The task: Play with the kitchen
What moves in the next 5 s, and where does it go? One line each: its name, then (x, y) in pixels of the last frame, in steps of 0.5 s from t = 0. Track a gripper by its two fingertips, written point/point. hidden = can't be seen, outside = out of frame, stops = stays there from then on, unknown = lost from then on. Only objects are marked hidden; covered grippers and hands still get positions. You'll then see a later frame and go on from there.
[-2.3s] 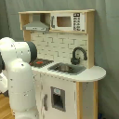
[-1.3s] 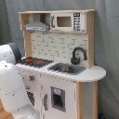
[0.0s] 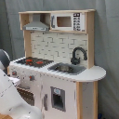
gripper: (10, 75)/(19, 77) (8, 75)/(16, 78) (8, 73)/(16, 78) (9, 73)/(17, 79) (11, 74)/(18, 81) (11, 72)/(18, 79) (12, 70)/(19, 77) (15, 73)/(15, 73) stops

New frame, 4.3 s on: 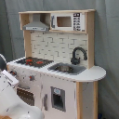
gripper: (15, 73)/(15, 73) (15, 73)/(15, 73) (15, 73)/(15, 73) (15, 73)/(15, 73) (15, 73)/(15, 73) (9, 73)/(16, 74) (5, 73)/(12, 75) (5, 70)/(11, 74) (7, 65)/(13, 70) (10, 59)/(15, 65) (12, 53)/(17, 60)

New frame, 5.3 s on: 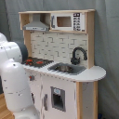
gripper: (16, 48)/(19, 56) (22, 45)/(24, 54) (28, 46)/(29, 56) (36, 48)/(34, 58) (43, 49)/(40, 59) (52, 51)/(46, 61) (59, 54)/(53, 63) (62, 57)/(55, 66) (64, 61)/(56, 68) (66, 64)/(57, 70) (67, 66)/(58, 72)

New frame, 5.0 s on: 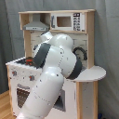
gripper: (67, 66)/(58, 72) (64, 67)/(60, 70) (60, 70)/(60, 70) (58, 70)/(58, 70) (55, 66)/(55, 66) (55, 63)/(55, 63) (46, 61)/(46, 61) (38, 61)/(38, 61) (33, 61)/(33, 61) (29, 60)/(29, 60) (26, 58)/(26, 58)

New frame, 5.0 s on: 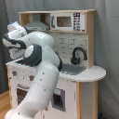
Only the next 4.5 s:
gripper: (26, 58)/(26, 58) (24, 57)/(24, 57) (22, 59)/(22, 59) (22, 59)/(22, 59) (24, 59)/(24, 59) (26, 55)/(19, 60) (25, 52)/(18, 57) (23, 49)/(16, 55) (18, 47)/(11, 54) (14, 45)/(9, 53)

